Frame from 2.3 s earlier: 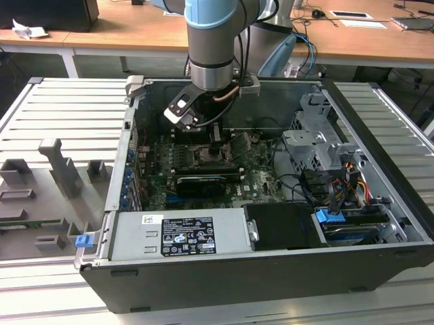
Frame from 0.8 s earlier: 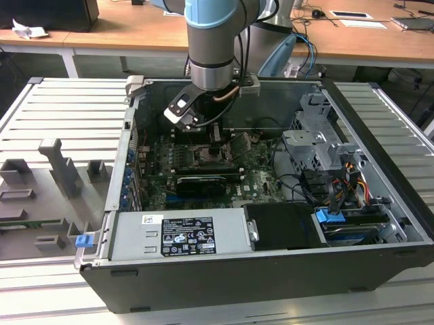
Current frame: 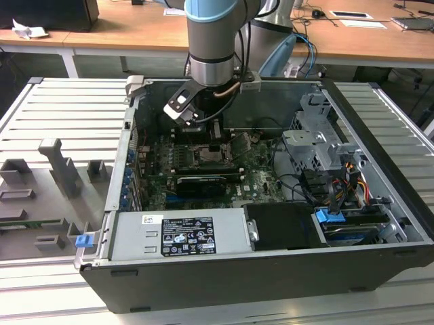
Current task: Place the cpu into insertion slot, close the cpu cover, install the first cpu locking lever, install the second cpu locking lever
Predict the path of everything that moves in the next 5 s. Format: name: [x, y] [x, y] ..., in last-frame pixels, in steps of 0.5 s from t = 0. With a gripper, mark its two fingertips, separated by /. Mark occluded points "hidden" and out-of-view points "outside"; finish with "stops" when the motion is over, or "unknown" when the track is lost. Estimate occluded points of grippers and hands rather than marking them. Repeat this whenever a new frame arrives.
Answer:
gripper: [214, 152]/[214, 152] [213, 151]/[213, 151] [214, 148]/[214, 148] [214, 145]/[214, 145] [214, 144]/[214, 144] [215, 144]/[215, 144] [216, 144]/[216, 144] [217, 144]/[217, 144] [219, 144]/[219, 143] [220, 142]/[220, 142] [222, 141]/[222, 141]

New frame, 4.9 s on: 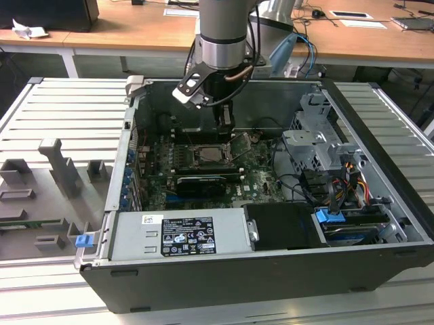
gripper: [222, 141]/[221, 141] [223, 141]/[223, 141] [224, 141]/[224, 141] [226, 141]/[226, 141] [228, 141]/[228, 141] [230, 141]/[230, 141] [231, 140]/[231, 140] [233, 139]/[233, 139] [234, 138]/[234, 138] [237, 137]/[237, 137] [241, 137]/[241, 137]

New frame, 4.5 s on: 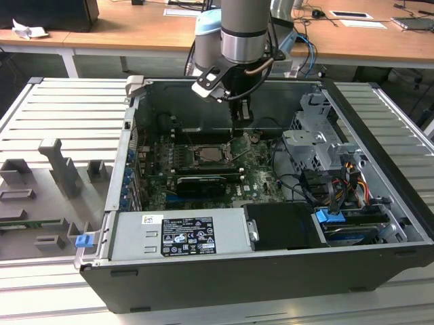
gripper: [237, 137]/[237, 137] [241, 137]/[241, 137] [246, 137]/[246, 137] [252, 138]/[252, 137] [255, 138]/[255, 138] [258, 139]/[258, 139] [257, 142]/[257, 142] [254, 142]/[254, 142] stops

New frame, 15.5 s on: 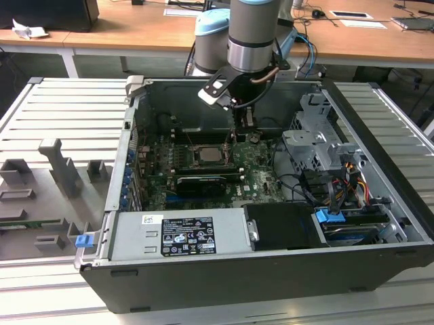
metal CPU socket cover: [229, 143] [229, 143] [229, 143] [229, 143] [228, 143] [228, 143] [228, 143] [227, 143] [220, 148] [211, 154] [211, 154]

